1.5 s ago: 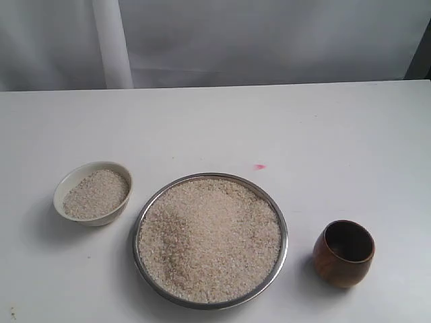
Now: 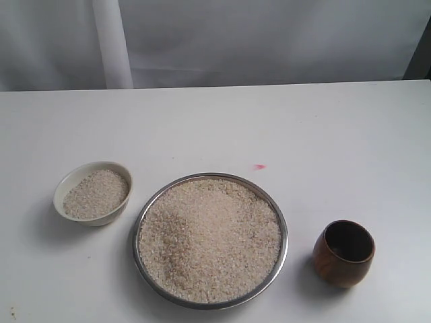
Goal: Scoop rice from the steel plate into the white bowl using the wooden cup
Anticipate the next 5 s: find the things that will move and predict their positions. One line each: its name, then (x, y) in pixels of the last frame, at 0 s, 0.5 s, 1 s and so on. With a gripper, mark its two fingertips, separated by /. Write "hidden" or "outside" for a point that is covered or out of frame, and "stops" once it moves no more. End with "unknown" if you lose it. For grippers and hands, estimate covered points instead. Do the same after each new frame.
robot's right gripper: outside (417, 236)/(417, 236) (418, 284)/(422, 279) (351, 294)/(407, 243) (340, 283)/(400, 239) (325, 262)/(384, 225) (309, 265)/(365, 234) (313, 274)/(369, 243) (311, 274)/(365, 243) (312, 277)/(363, 248) (312, 271)/(358, 246)

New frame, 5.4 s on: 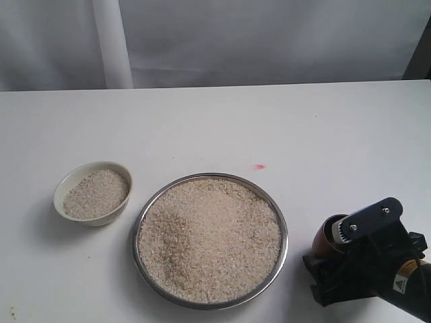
wooden cup: (341, 247) (341, 246) (342, 246) (347, 229) hidden hidden hidden (245, 184) (237, 196) (231, 203) (228, 208)
robot's right gripper: (310, 262)/(355, 238) (308, 254)/(353, 230) (310, 253)/(351, 231) (309, 260)/(348, 234) (383, 210)/(416, 162) (361, 165)/(349, 106) (268, 184)/(241, 147) (267, 202)/(238, 168) (262, 215)/(234, 179) (254, 225)/(225, 190) (244, 237)/(217, 198)

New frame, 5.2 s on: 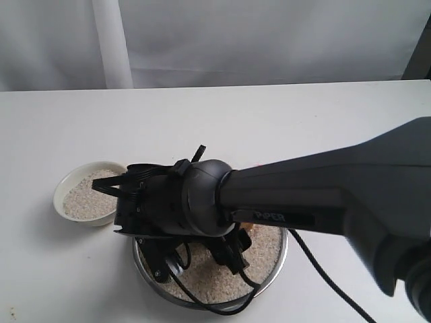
wooden cup: (226, 210) (223, 216) (220, 222) (216, 227) (213, 219) (211, 205) (211, 168) hidden hidden (110, 134) (111, 132)
robot's right gripper: (240, 242)/(215, 201) (230, 251)/(207, 208) (224, 257)/(211, 211) (212, 262)/(207, 215) (204, 256)/(203, 210) (201, 234)/(205, 188) (193, 193)/(210, 148) (115, 137)/(120, 88) (118, 159)/(100, 116) (119, 152)/(91, 114) (120, 146)/(85, 116)

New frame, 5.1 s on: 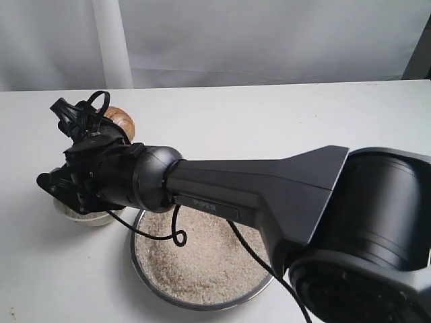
wooden cup: (111, 132) (102, 118) (95, 110) (91, 104) (99, 105) (146, 108) (234, 128) (245, 160) (234, 183) hidden hidden
robot's right gripper: (120, 144)/(84, 114) (114, 128)/(73, 102) (107, 116)/(62, 94) (105, 110)/(57, 90) (109, 113)/(70, 81) (139, 122)/(132, 71) (243, 147)/(228, 102) (260, 187)/(237, 151) (249, 200)/(225, 166) (231, 214)/(205, 180) (224, 225)/(198, 189)

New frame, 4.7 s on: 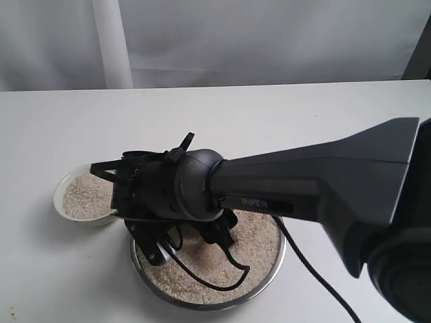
wooden cup: hidden hidden hidden (200, 215) (198, 217) (197, 196) (196, 175) (195, 163) hidden (110, 134) (111, 133)
robot's right gripper: (226, 219)/(200, 184) (221, 229)/(196, 193) (219, 236)/(195, 198) (208, 248)/(188, 205) (202, 254)/(190, 209) (199, 253)/(195, 208) (203, 233)/(207, 184) (142, 155)/(142, 105) (113, 156)/(100, 111) (120, 151)/(95, 113) (122, 146)/(89, 113)

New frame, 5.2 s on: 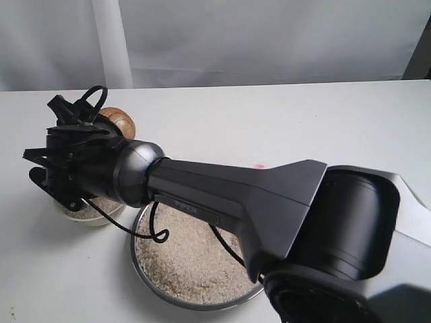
wooden cup: (111, 132) (105, 121) (99, 118) (94, 110) (94, 114) (140, 127) (221, 110) hidden (236, 175) hidden hidden
robot's right gripper: (124, 147)/(89, 116) (120, 133)/(79, 107) (116, 130)/(72, 106) (115, 117)/(69, 96) (109, 118)/(61, 97) (137, 133)/(122, 83) (226, 141)/(211, 91) (248, 177)/(227, 139) (248, 191)/(227, 155) (237, 206)/(214, 172) (225, 218)/(202, 183)

